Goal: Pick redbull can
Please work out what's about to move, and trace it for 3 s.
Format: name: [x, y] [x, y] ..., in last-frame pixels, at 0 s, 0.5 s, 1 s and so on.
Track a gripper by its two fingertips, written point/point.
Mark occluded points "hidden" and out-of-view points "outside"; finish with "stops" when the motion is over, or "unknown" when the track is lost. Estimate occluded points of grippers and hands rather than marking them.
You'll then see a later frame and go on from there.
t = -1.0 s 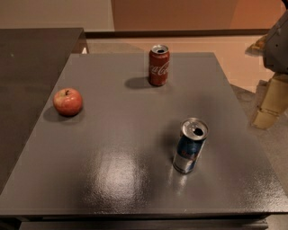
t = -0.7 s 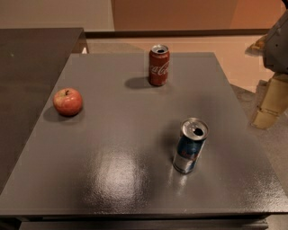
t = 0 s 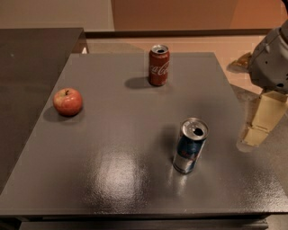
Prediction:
blue and silver Red Bull can: [190, 146] [190, 146] [190, 146] [190, 146] [191, 146] [191, 140] [192, 124]
robot gripper: [228, 68]/[243, 149] [210, 81]/[228, 164] [191, 94]/[212, 179] [182, 104]/[199, 182] [179, 117]/[188, 167] [180, 119]/[182, 149] [181, 101]/[182, 130]

